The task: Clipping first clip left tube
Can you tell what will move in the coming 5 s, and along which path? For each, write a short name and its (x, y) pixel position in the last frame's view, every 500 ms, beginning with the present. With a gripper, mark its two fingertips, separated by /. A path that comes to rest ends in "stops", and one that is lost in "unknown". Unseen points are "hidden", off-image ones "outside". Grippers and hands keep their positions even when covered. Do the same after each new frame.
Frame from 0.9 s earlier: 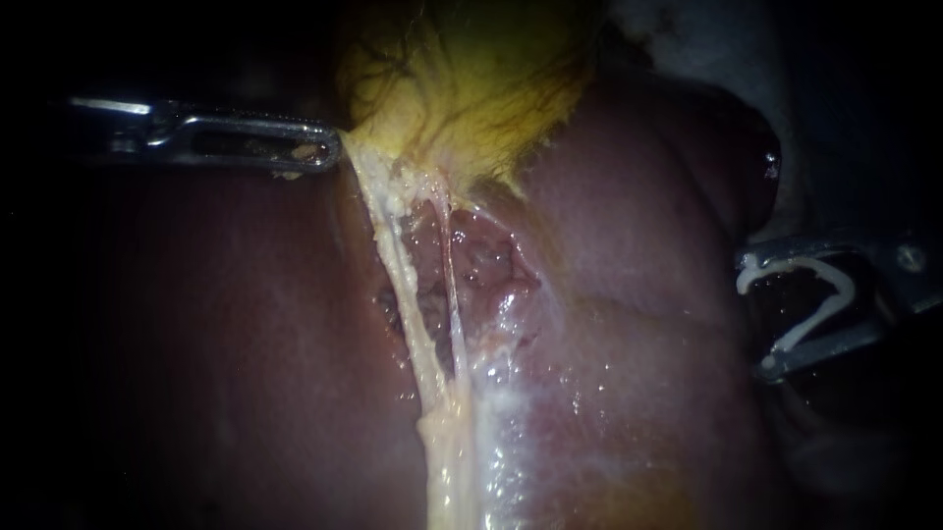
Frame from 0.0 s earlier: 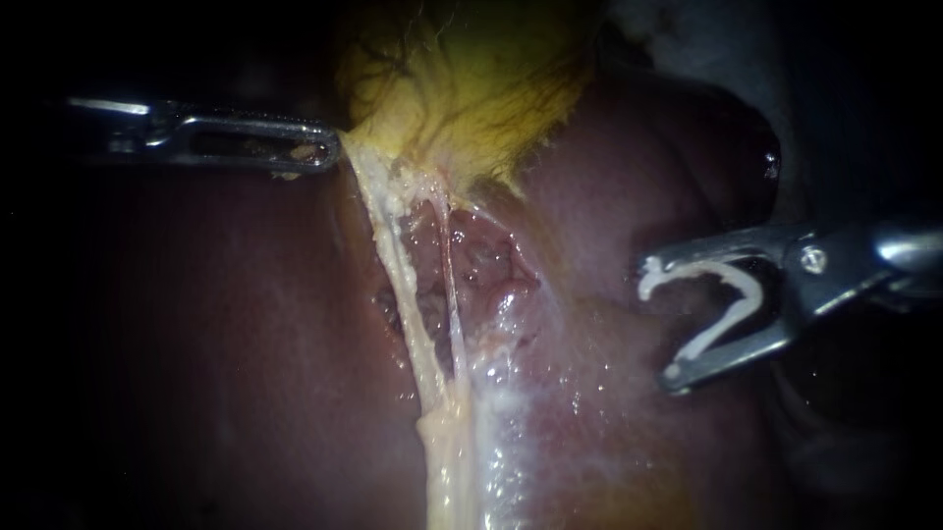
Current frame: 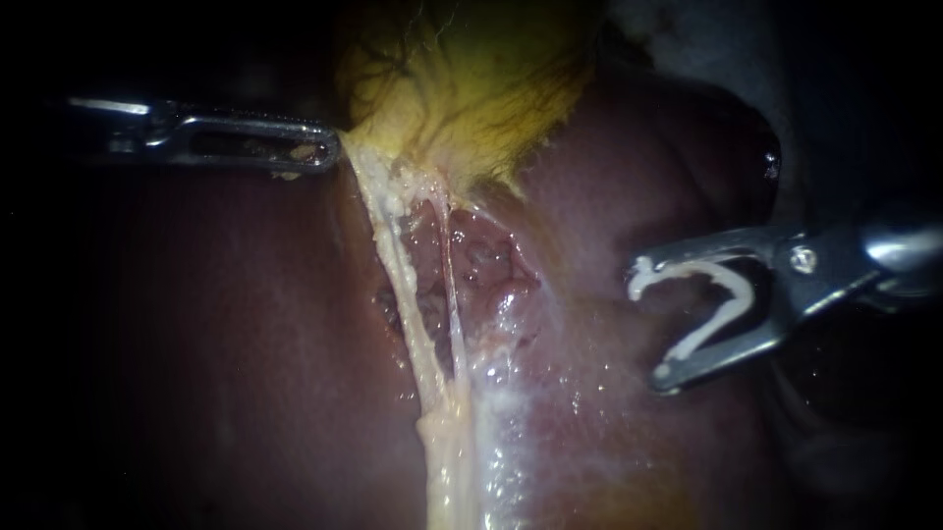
white surgical clip: (693, 309) (541, 346) (482, 368) (470, 364) (463, 374) (463, 360) (466, 356) (463, 354) (453, 358) (443, 362) (436, 373)
right gripper: (634, 266)/(654, 386) (487, 312)/(497, 422) (435, 333)/(443, 438) (424, 338)/(432, 430) (414, 348)/(432, 438) (417, 337)/(432, 422) (420, 337)/(436, 416) (416, 338)/(437, 408) (405, 344)/(431, 415) (394, 351)/(425, 422) (385, 365)/(420, 436)

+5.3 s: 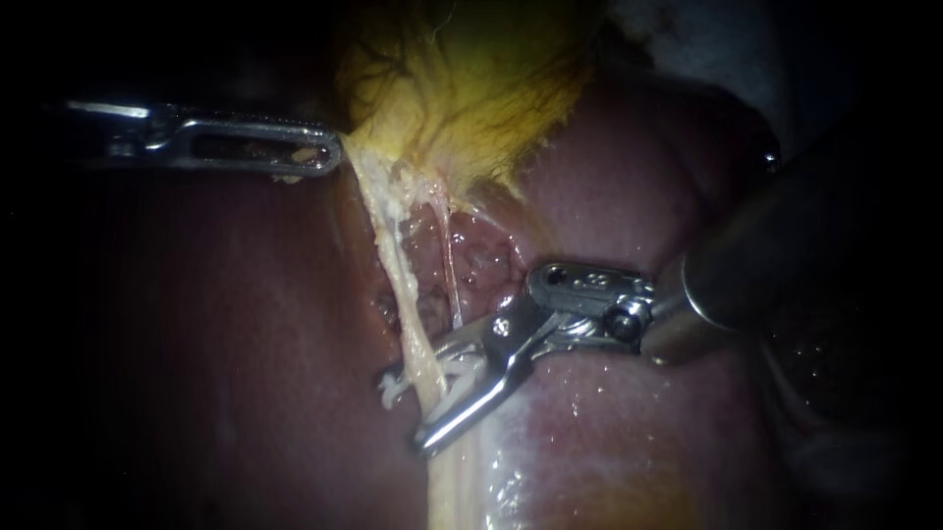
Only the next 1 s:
right gripper: (382, 377)/(418, 448) (379, 393)/(405, 445) (368, 403)/(376, 421)

